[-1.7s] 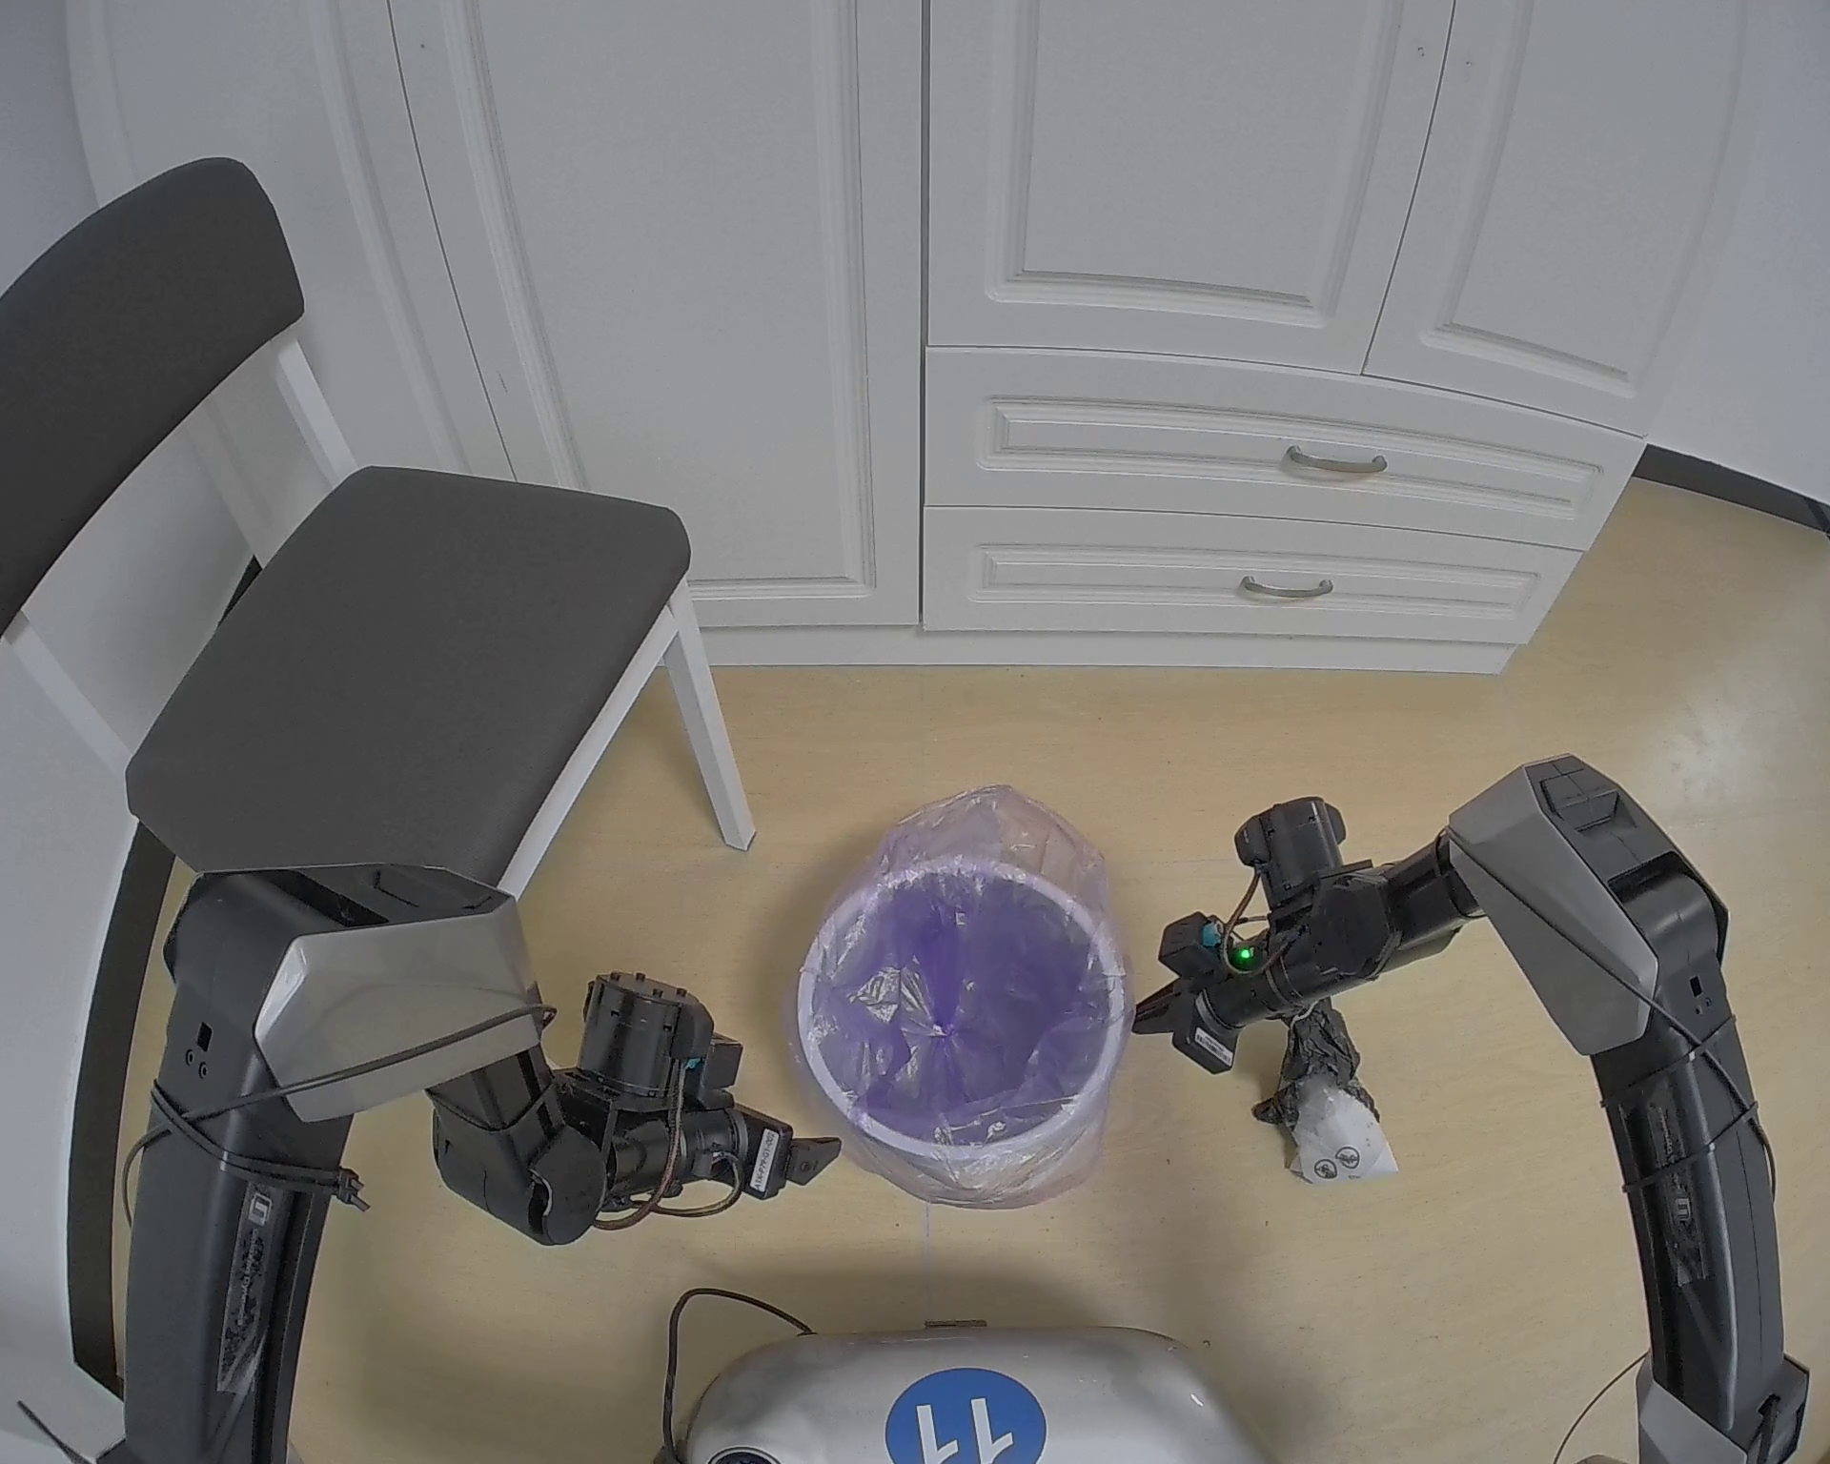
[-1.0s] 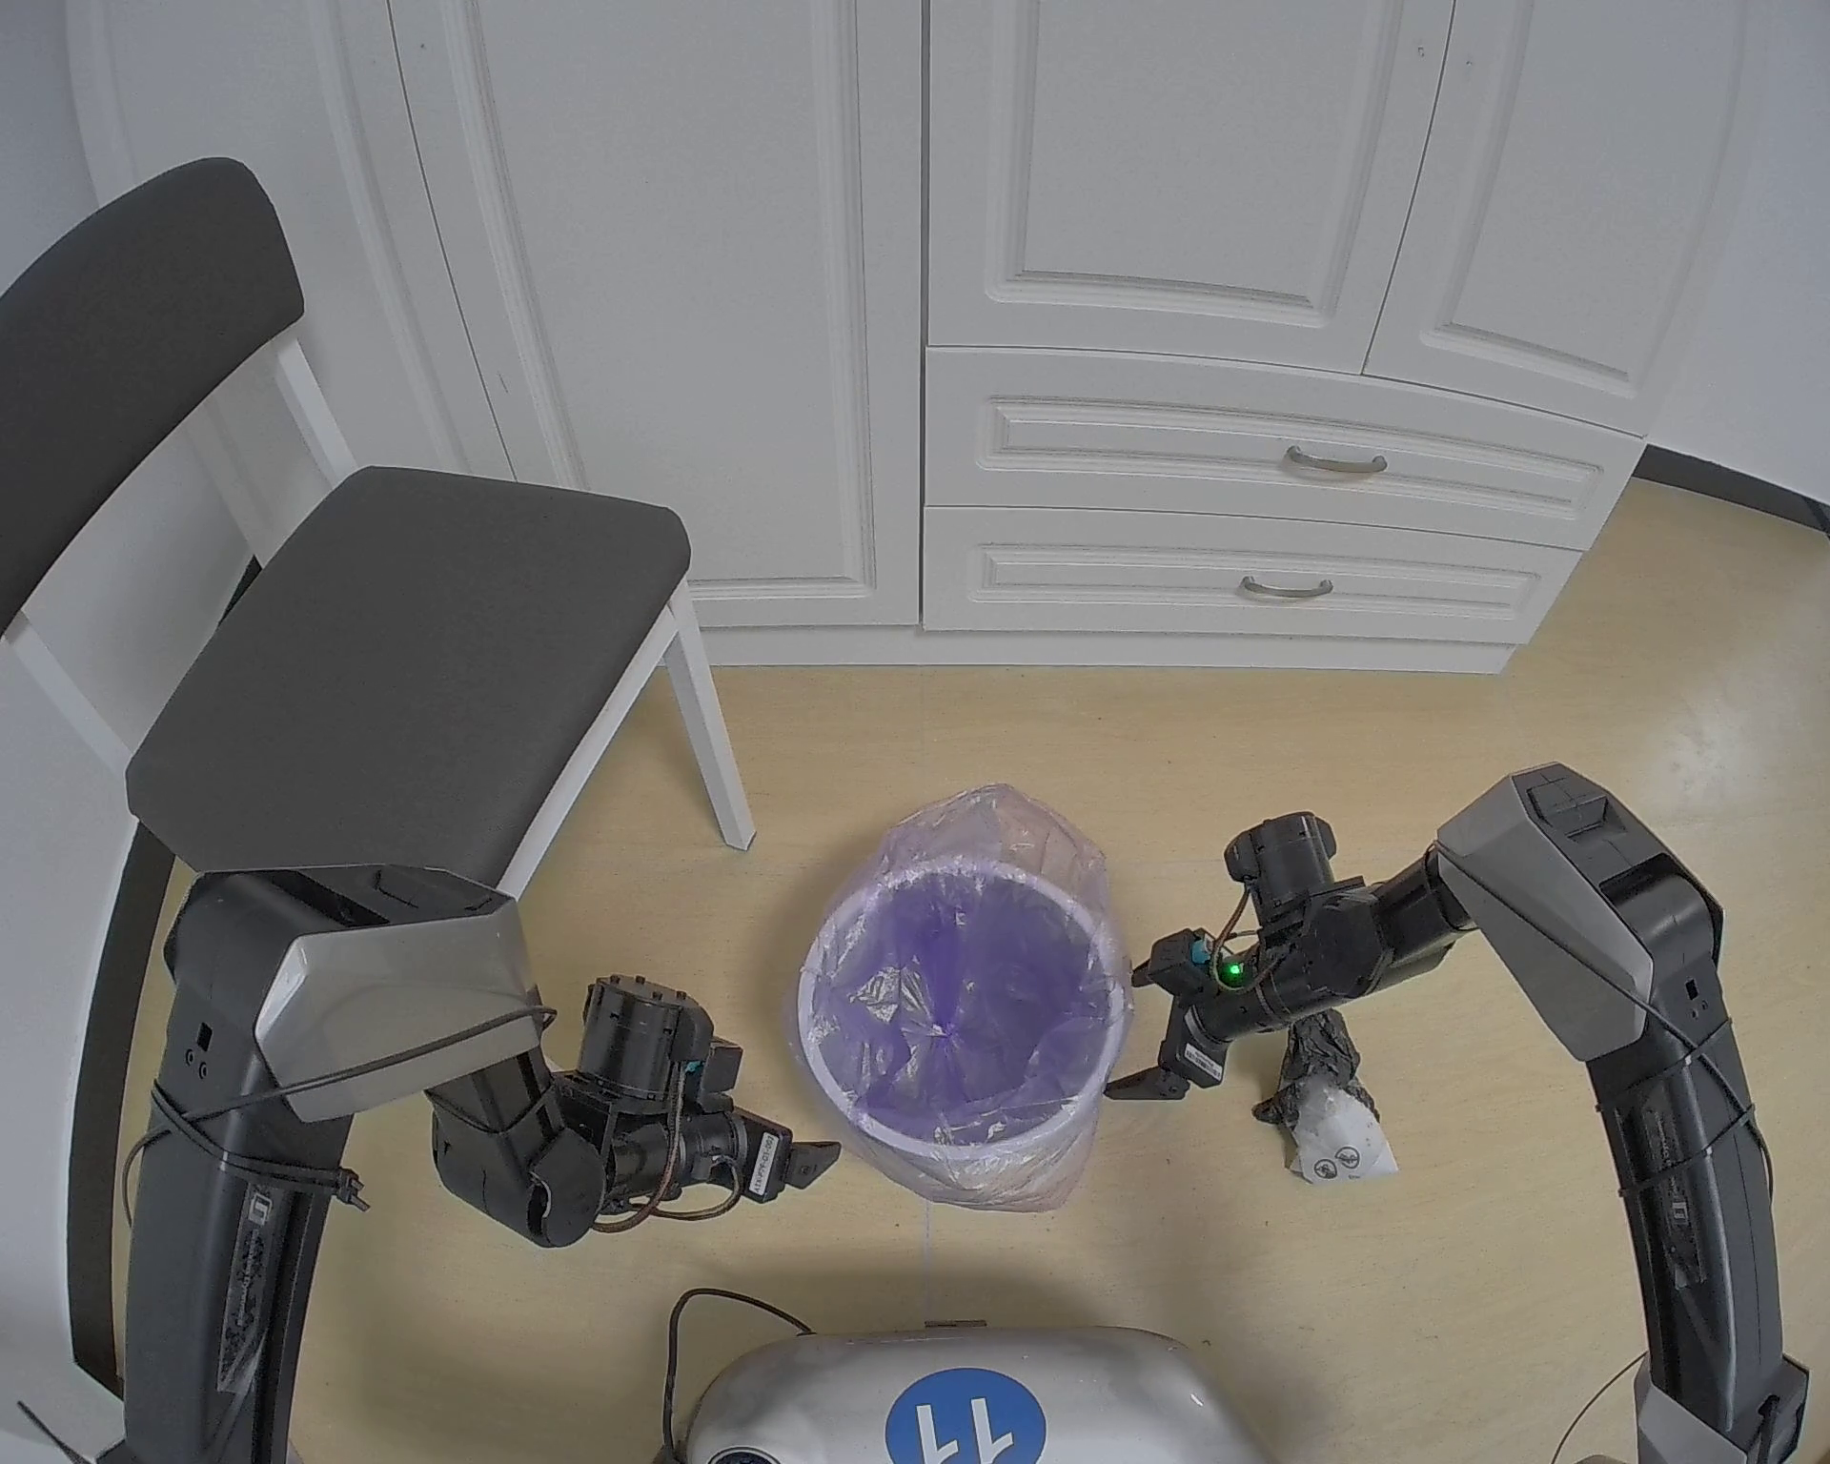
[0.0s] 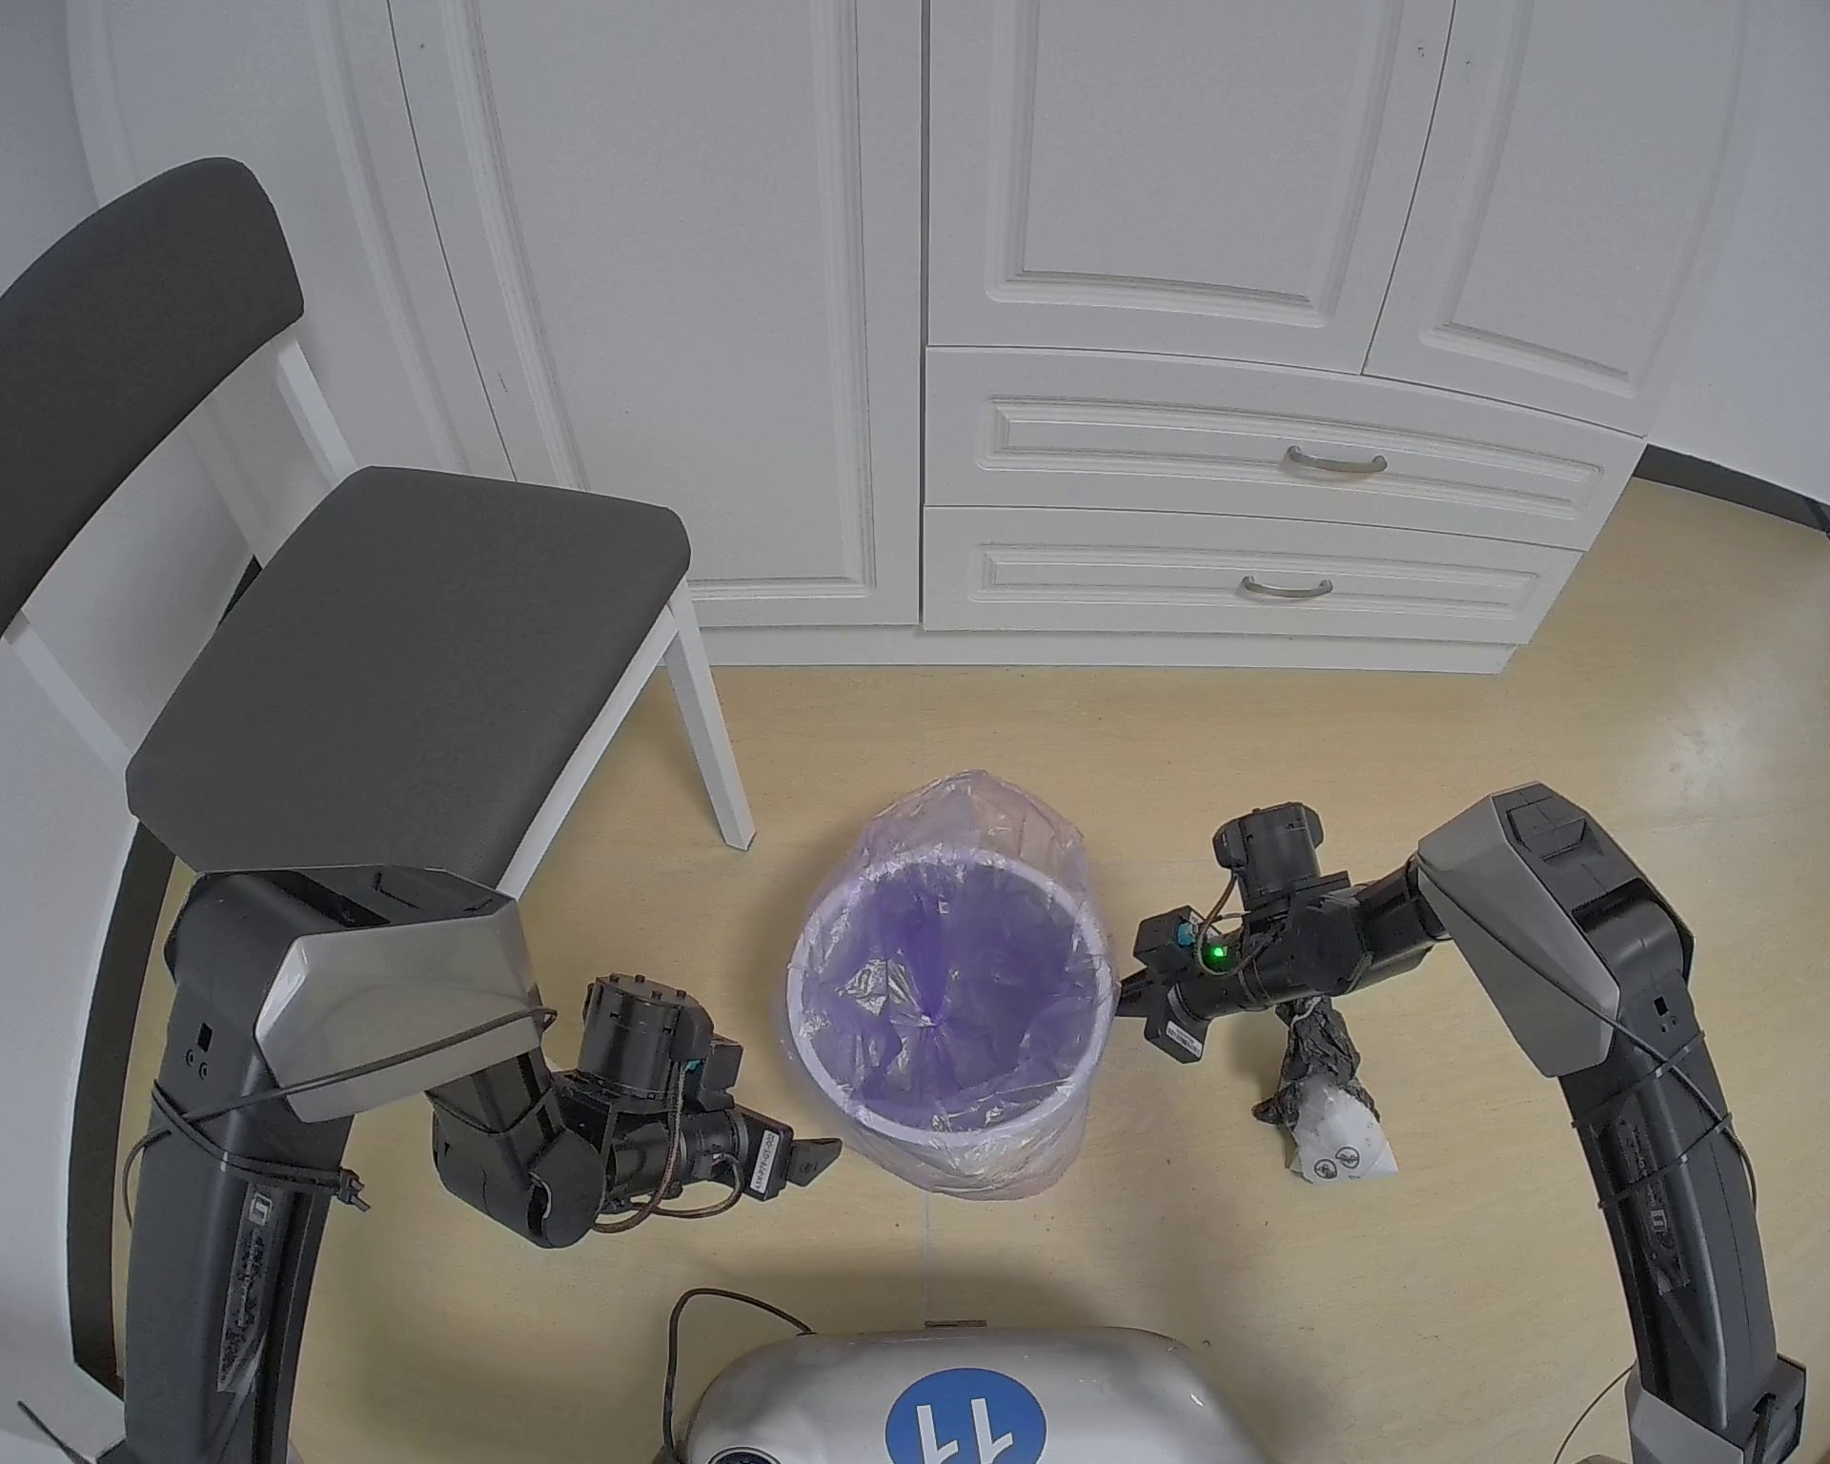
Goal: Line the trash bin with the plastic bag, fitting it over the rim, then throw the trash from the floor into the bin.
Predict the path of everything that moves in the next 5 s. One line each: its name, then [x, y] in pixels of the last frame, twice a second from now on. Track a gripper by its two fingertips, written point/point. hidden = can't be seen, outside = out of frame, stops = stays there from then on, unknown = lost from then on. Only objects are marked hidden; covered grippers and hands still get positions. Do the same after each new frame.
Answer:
robot's left gripper: [726, 1097]/[835, 1143] [724, 1098]/[834, 1144] [720, 1090]/[831, 1135] [715, 1085]/[826, 1129] [713, 1082]/[823, 1126] [713, 1083]/[823, 1127] [712, 1078]/[823, 1121] [681, 1034]/[795, 1071] [658, 992]/[773, 1017] [660, 983]/[775, 1004] [654, 1016]/[770, 1046]
robot's right gripper: [1103, 1007]/[1105, 1002] [1187, 990]/[1188, 985] [1247, 883]/[1251, 881] [1104, 859]/[1109, 860] [1072, 878]/[1077, 879] [1082, 900]/[1087, 900] [1106, 889]/[1110, 889] [1185, 887]/[1190, 887] [1289, 888]/[1294, 887] [1313, 892]/[1319, 891] [1327, 897]/[1333, 896]

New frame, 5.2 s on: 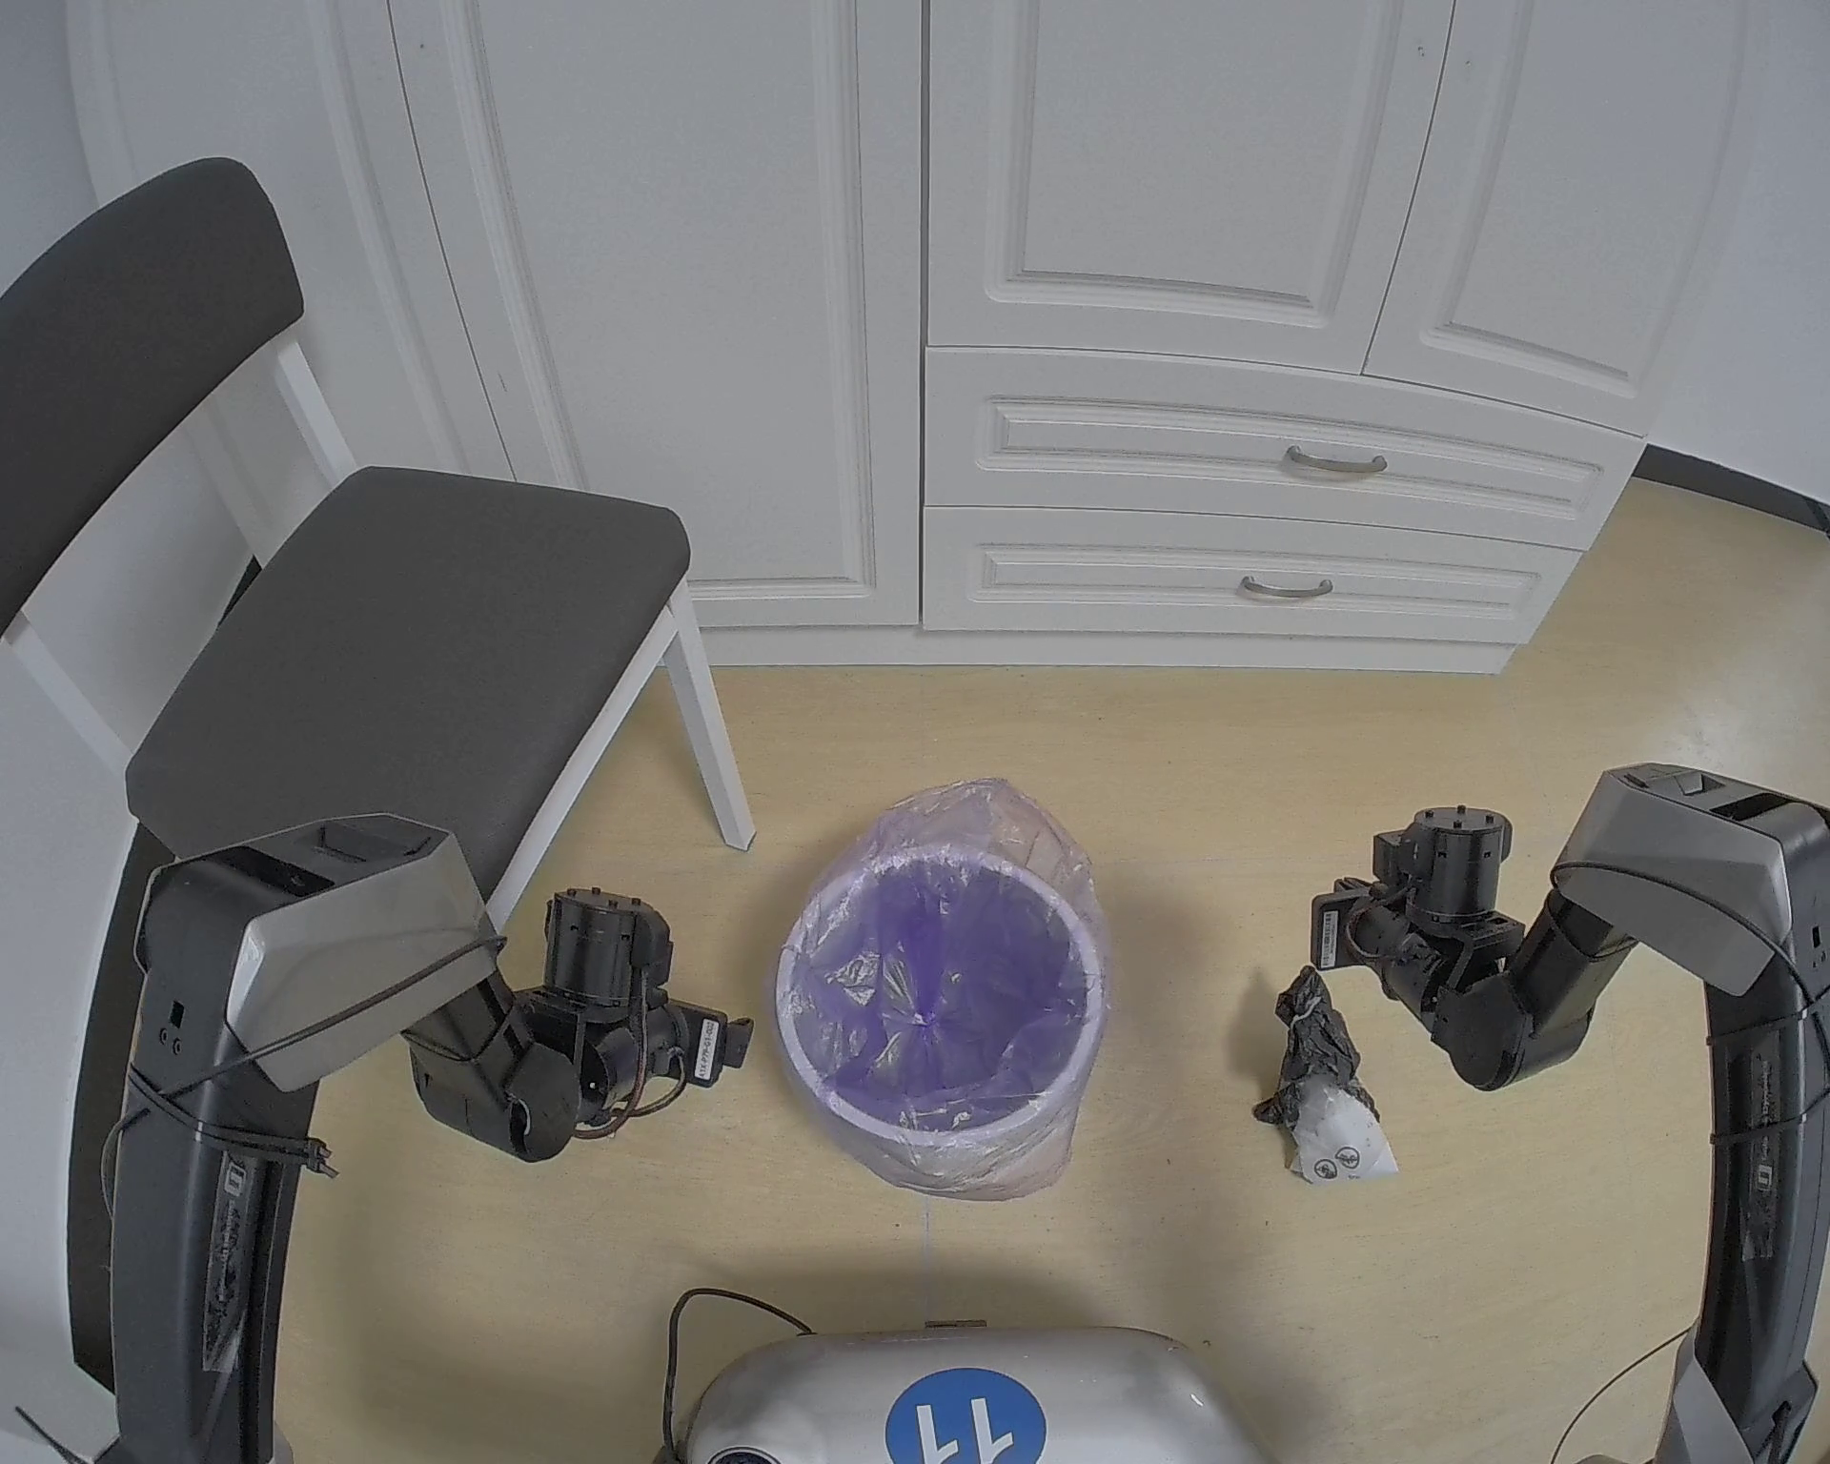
robot's left gripper: [629, 992]/[746, 1023] [647, 917]/[765, 936] [674, 910]/[788, 909] [679, 953]/[793, 950] [646, 946]/[762, 944] [634, 939]/[751, 942] [631, 922]/[749, 925] [635, 913]/[752, 917] stops
robot's right gripper: [1340, 888]/[1346, 888] [1329, 870]/[1334, 870] [1322, 877]/[1328, 877] [1337, 935]/[1343, 934] [1351, 954]/[1369, 955] [1289, 954]/[1380, 960] [1279, 996]/[1367, 1004] [1274, 1043]/[1361, 1045] [1275, 1065]/[1349, 1063] [1316, 1059]/[1323, 1058] [1325, 1039]/[1333, 1039]

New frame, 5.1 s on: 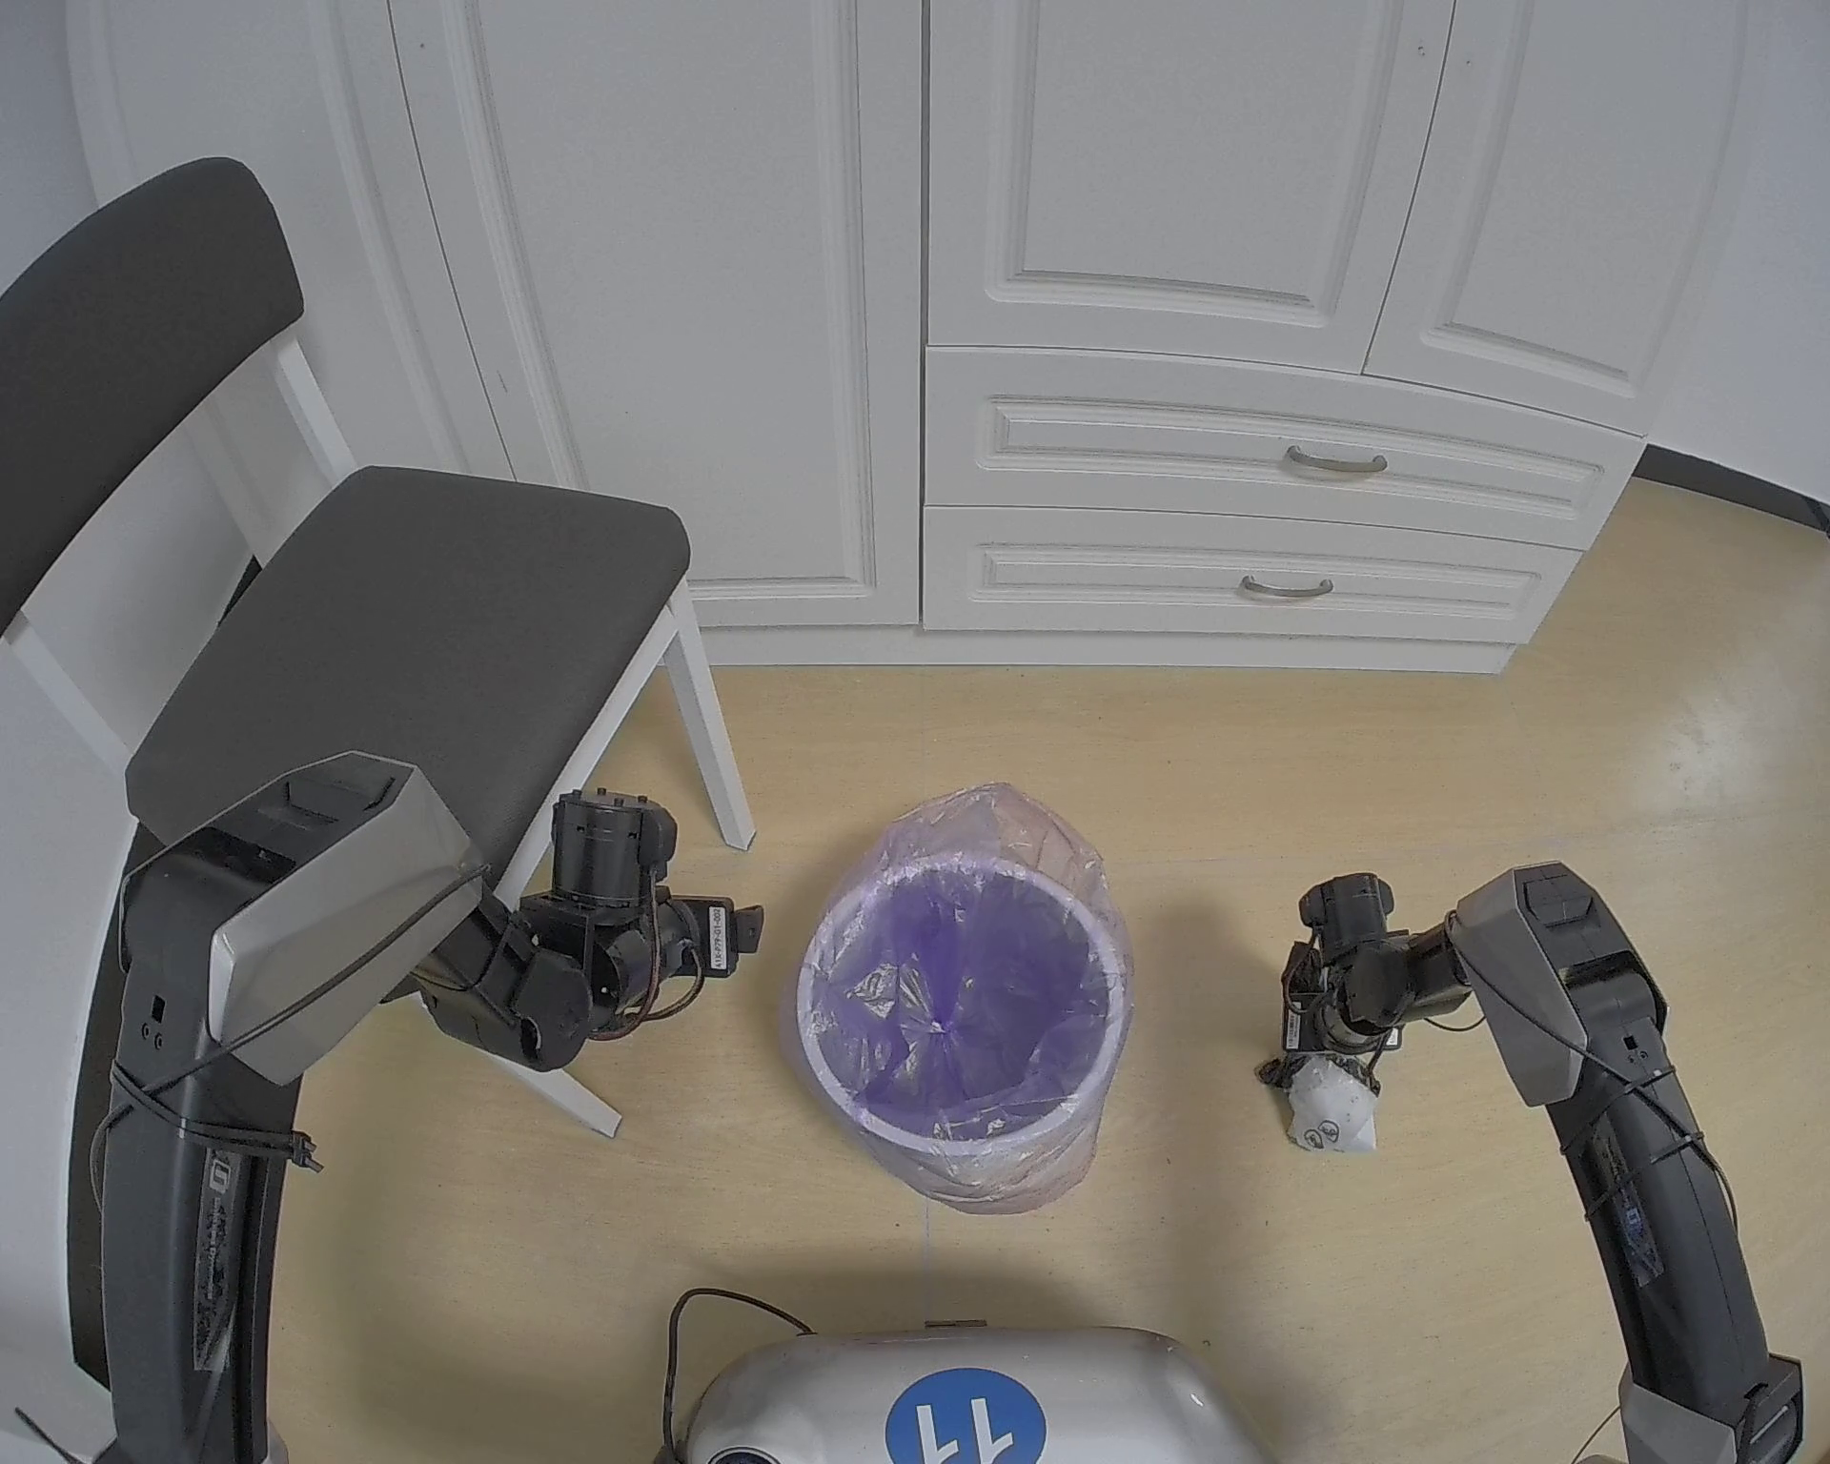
crumpled black and white trash: [1324, 1058] [1298, 909] [1312, 792] [1318, 706] [1183, 763] [1048, 821] [969, 879] [973, 945] [976, 991] stops
robot's left gripper: [638, 906]/[757, 912] [668, 904]/[791, 913] [692, 872]/[823, 888] [667, 763]/[818, 801] [581, 668]/[758, 726] [468, 609]/[656, 656] [449, 612]/[638, 658] [448, 622]/[634, 668] stops
robot's right gripper: [1324, 1036]/[1331, 1036] [1308, 885]/[1315, 886] [1321, 775]/[1329, 773] [1332, 699]/[1341, 694] [1219, 698]/[1231, 694] [1055, 773]/[1064, 775] [982, 851]/[990, 852] [997, 914]/[1005, 915] [993, 990]/[1000, 989] [993, 957]/[1000, 956] [990, 963]/[997, 963]

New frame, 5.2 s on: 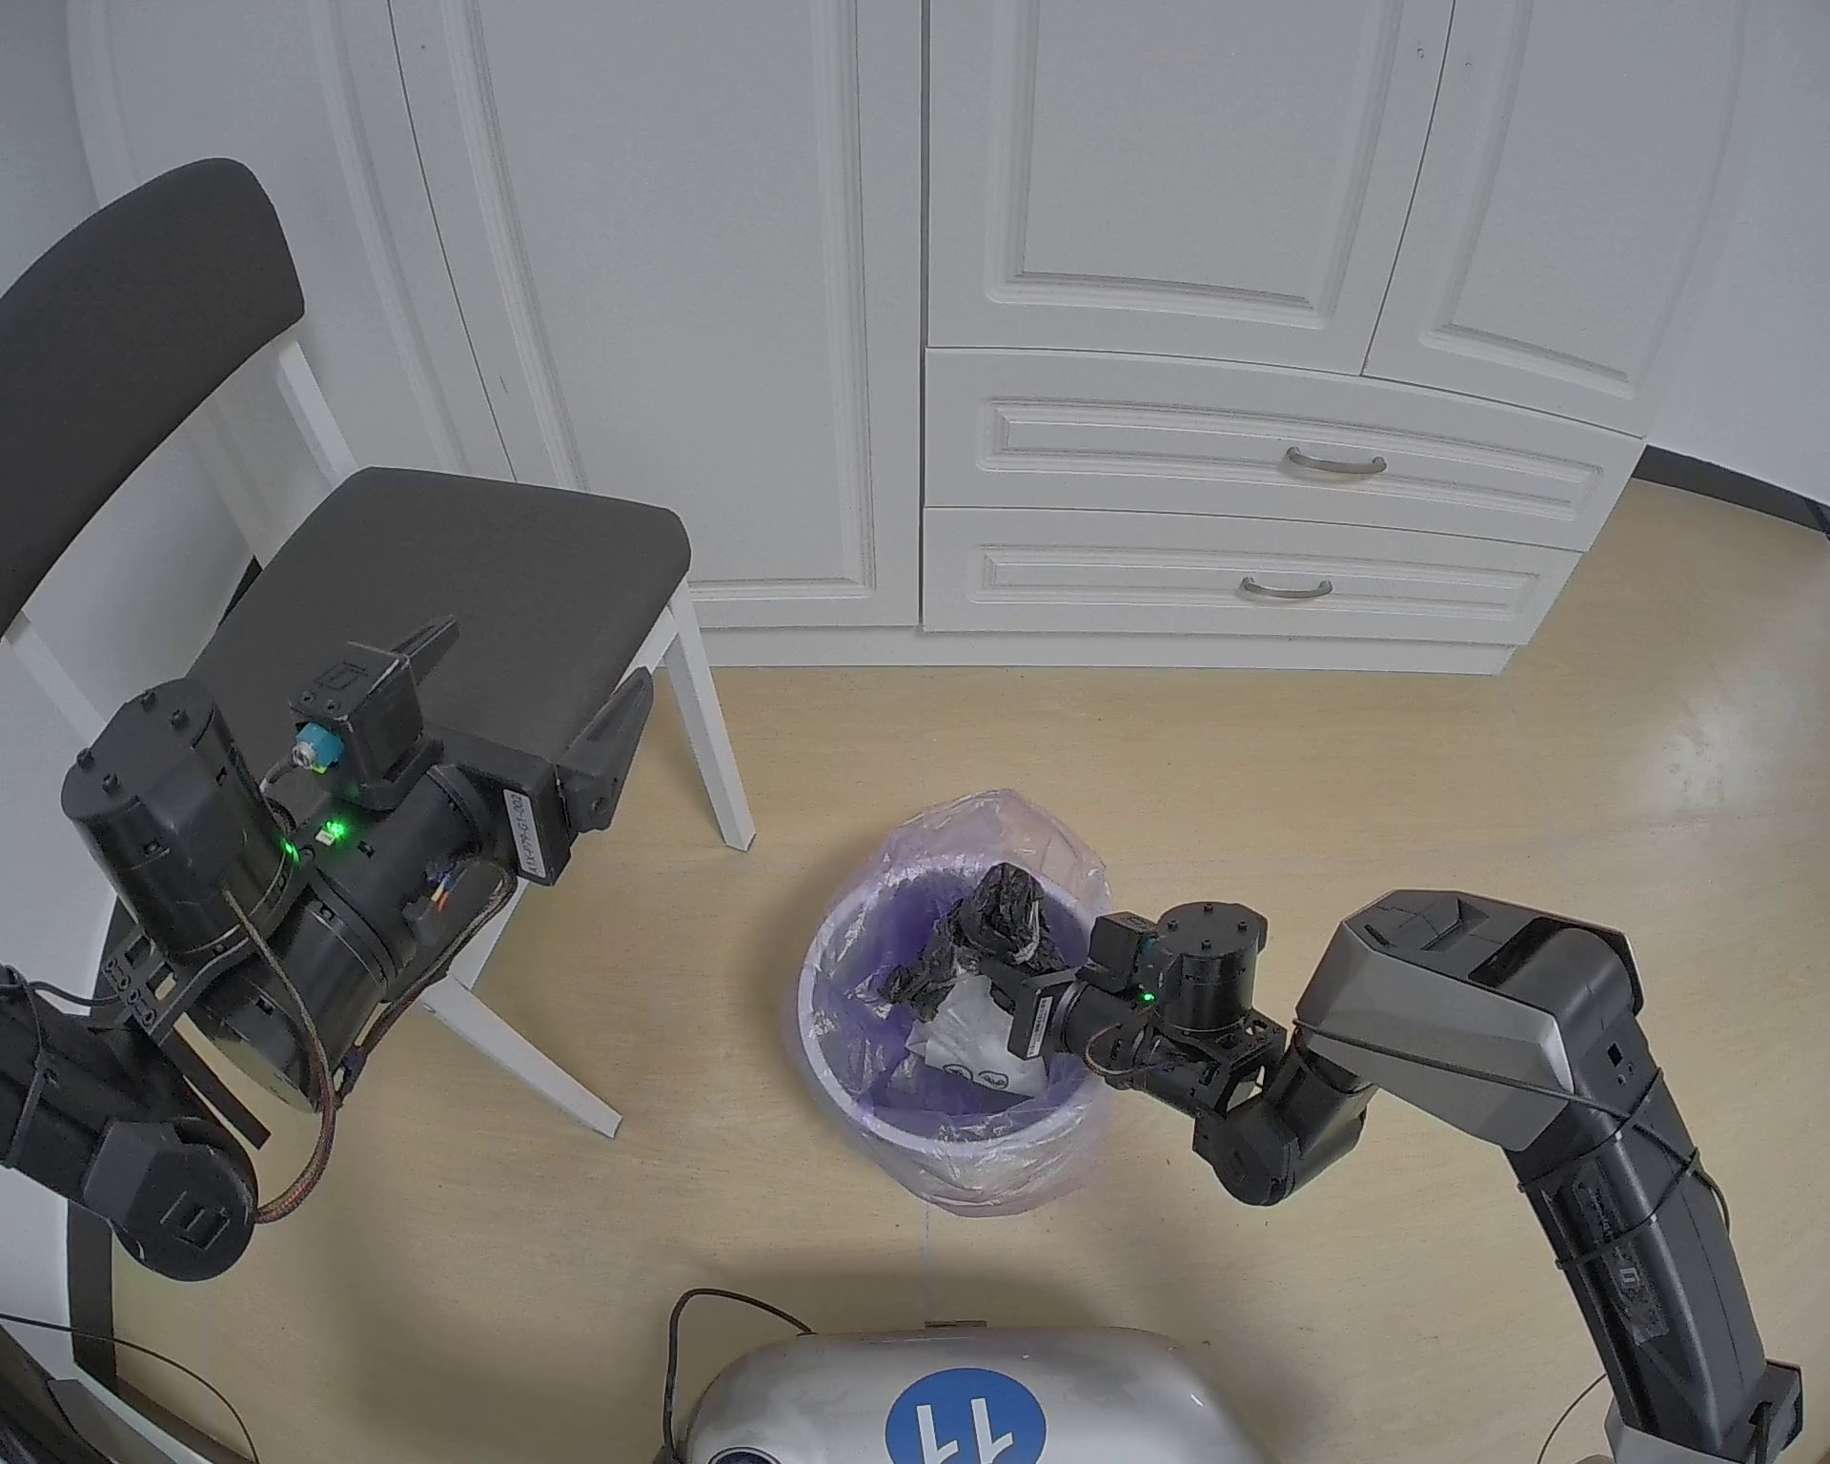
crumpled black and white trash: [972, 984] [979, 968] [975, 972] [978, 1025] stops
robot's left gripper: [453, 631]/[638, 679] [451, 631]/[637, 684] [448, 629]/[634, 681] [450, 630]/[636, 683] [454, 635]/[639, 688] [460, 643]/[644, 697] [465, 648]/[649, 703] [473, 658]/[655, 714] [486, 674]/[667, 732] stops
robot's right gripper: [988, 963]/[996, 962] [984, 941]/[992, 938] [980, 950]/[989, 948] [930, 960]/[1030, 936] [981, 876]/[1079, 859] [1051, 858]/[1146, 857] [1071, 888]/[1164, 892] [1094, 927]/[1184, 937] [1111, 934]/[1202, 945] [1180, 931]/[1269, 928] [1227, 1090]/[1282, 1007]

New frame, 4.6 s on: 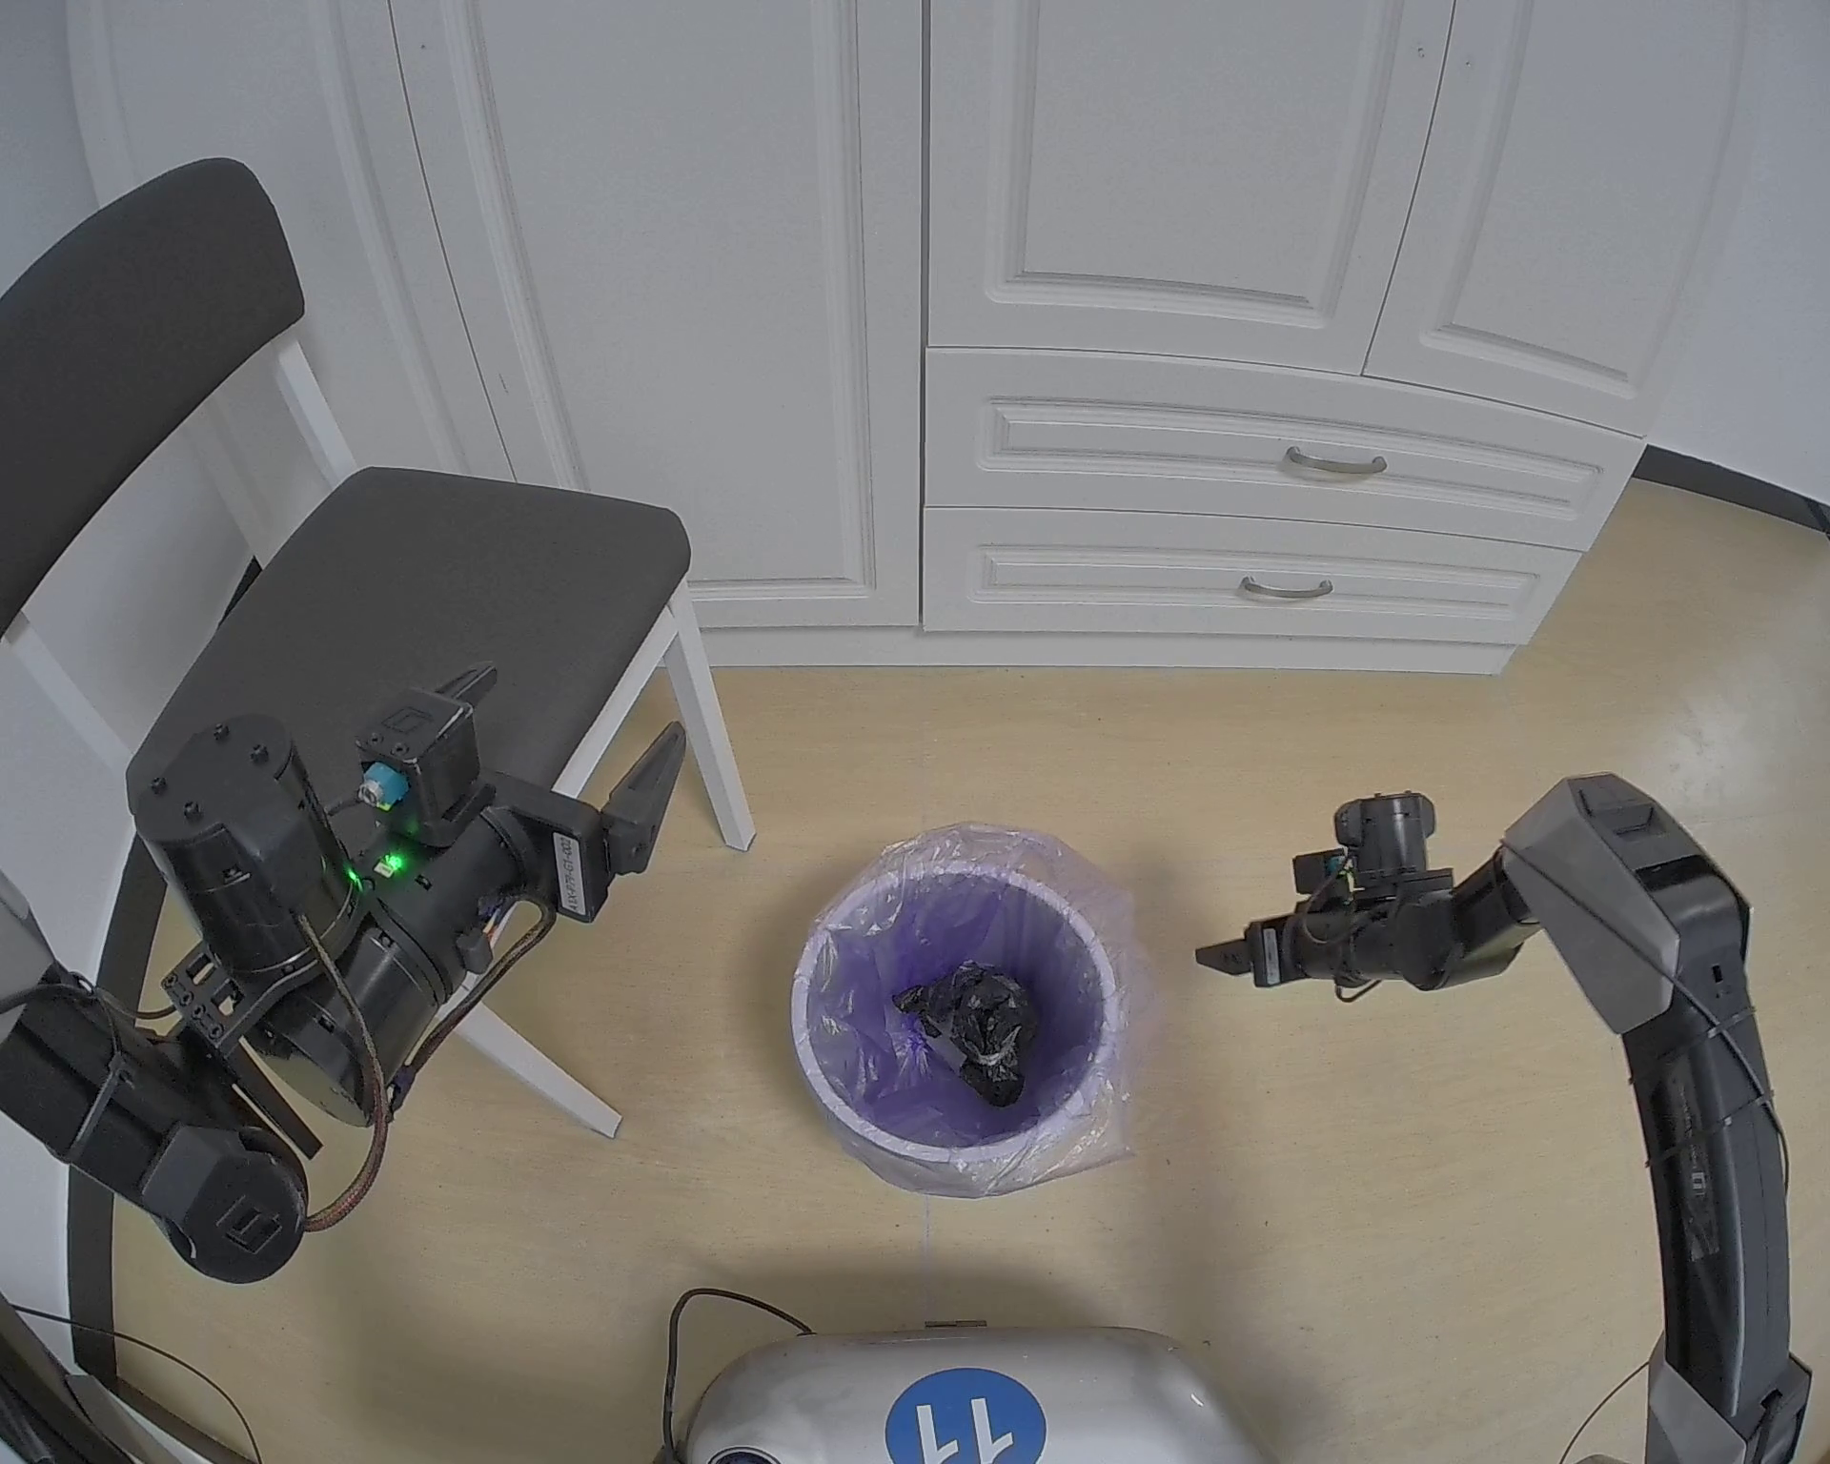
robot's left gripper: [493, 676]/[672, 733] [498, 684]/[677, 742] [509, 694]/[688, 754] [516, 702]/[695, 765] [528, 713]/[706, 779] [534, 723]/[711, 789] stops
robot's right gripper: [1201, 958]/[1286, 937] [1219, 1108]/[1271, 1019] [1140, 1079]/[1178, 974] [1119, 1074]/[1146, 985] [1128, 1014]/[1130, 1008] [1135, 994]/[1136, 989] [1134, 1094]/[1163, 999] [1091, 1074]/[1120, 975] [1101, 1020]/[1103, 1014] [1126, 997]/[1127, 992] [1199, 960]/[1208, 948]

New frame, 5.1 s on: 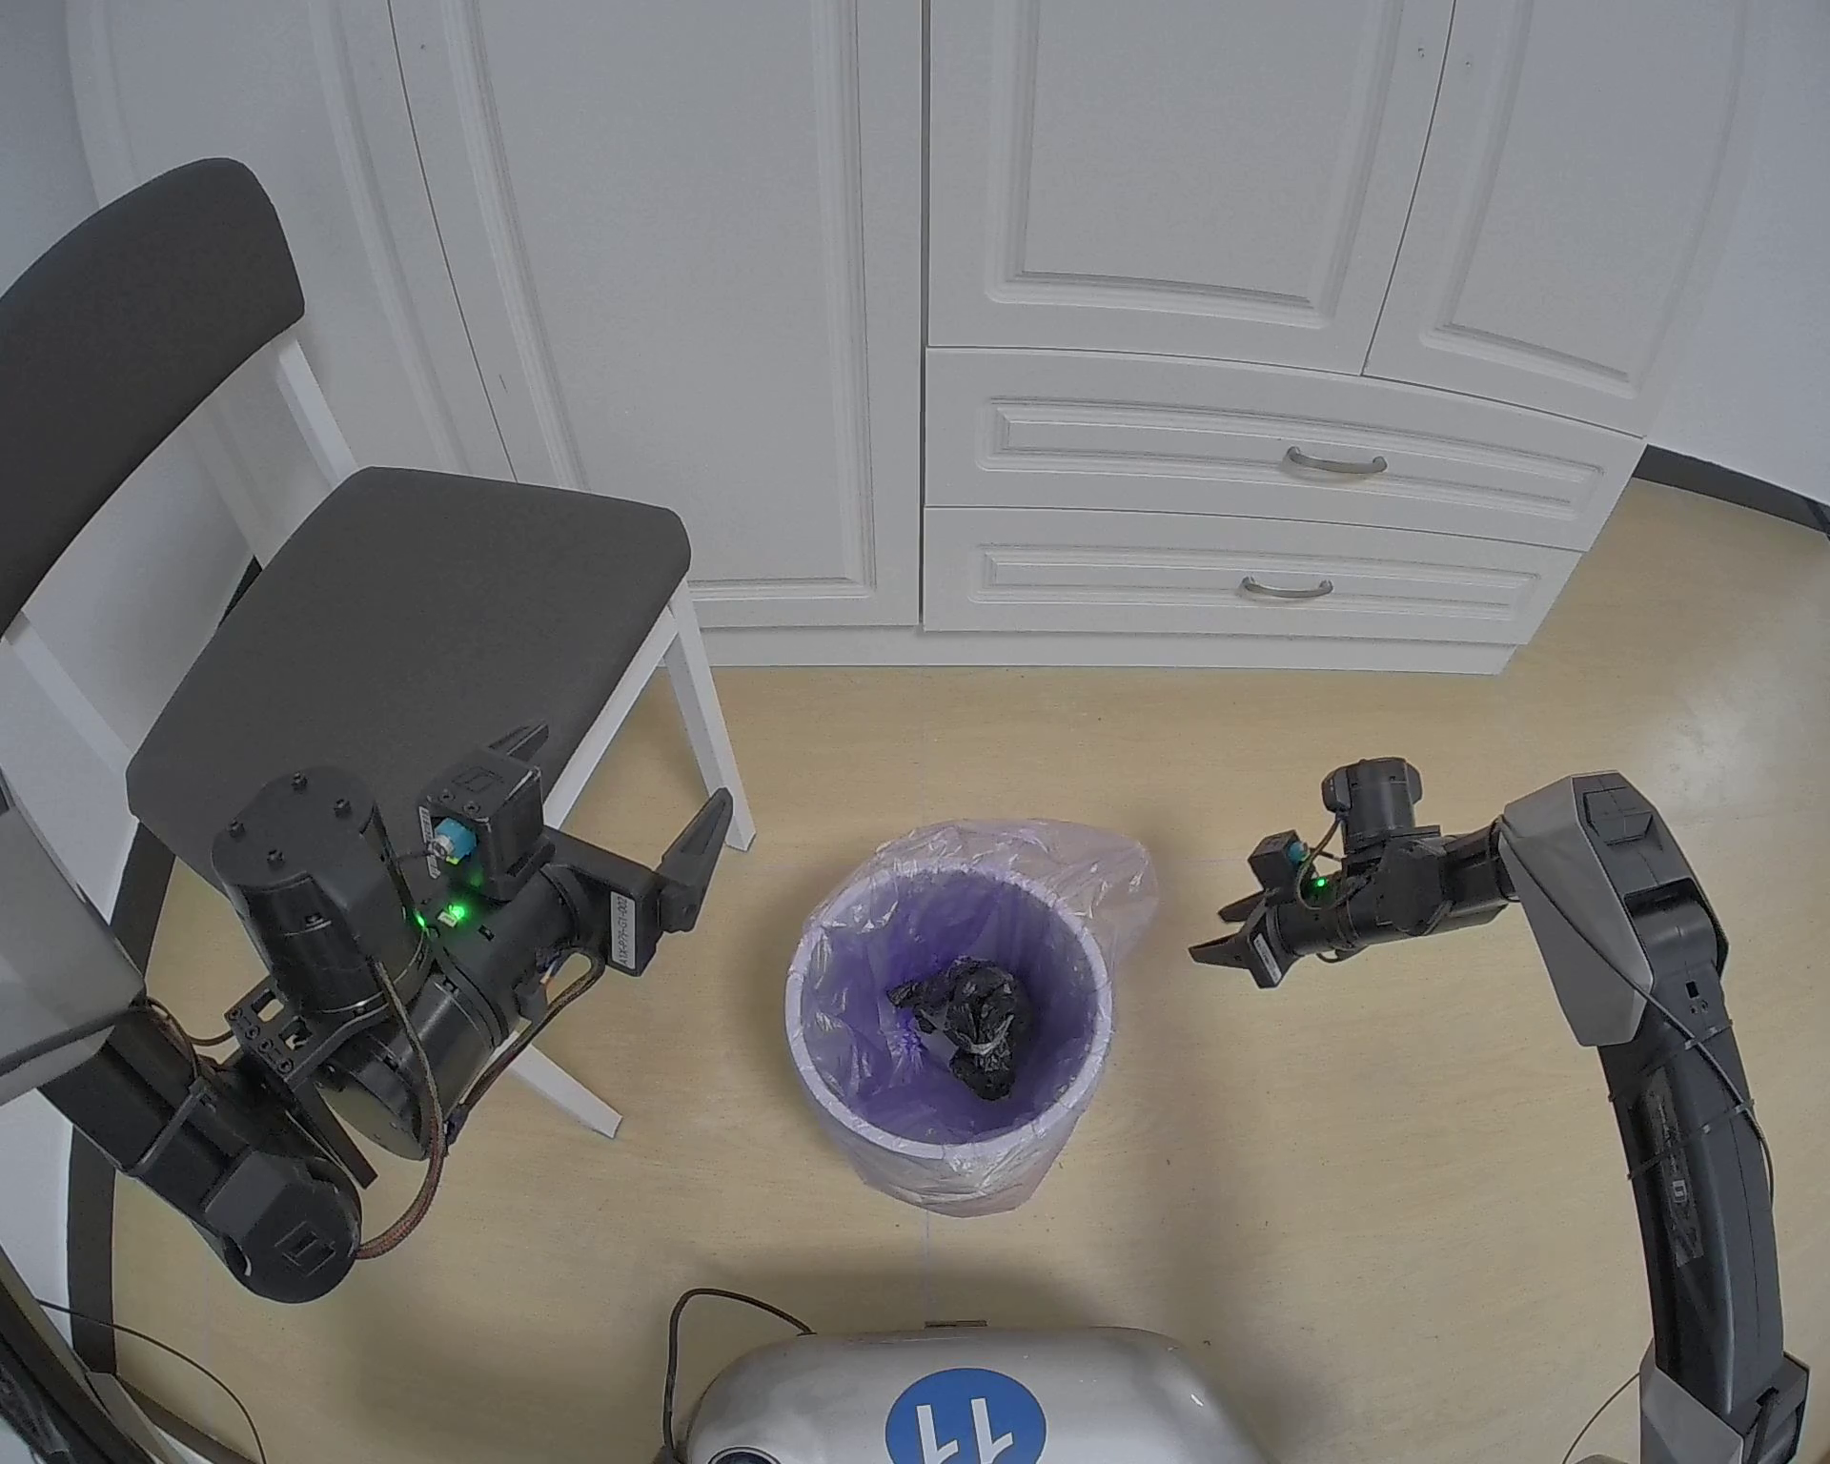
robot's left gripper: [544, 733]/[719, 799] [552, 743]/[725, 811] [558, 745]/[729, 813] [562, 753]/[733, 821] [563, 751]/[735, 820] [575, 757]/[745, 827] [518, 683]/[693, 739] [313, 545]/[478, 556] [206, 481]/[355, 471] [127, 326]/[275, 284] outside/[55, 127]
robot's right gripper: [1198, 952]/[1226, 917] [1133, 838]/[1205, 834] [1051, 946]/[1126, 936] [1065, 1003]/[1139, 982] [1136, 995]/[1215, 972] [1155, 955]/[1239, 937] [1234, 875]/[1324, 865] [1443, 760]/[1542, 771] [1533, 684]/[1631, 709] [1611, 377]/[1710, 434] outside

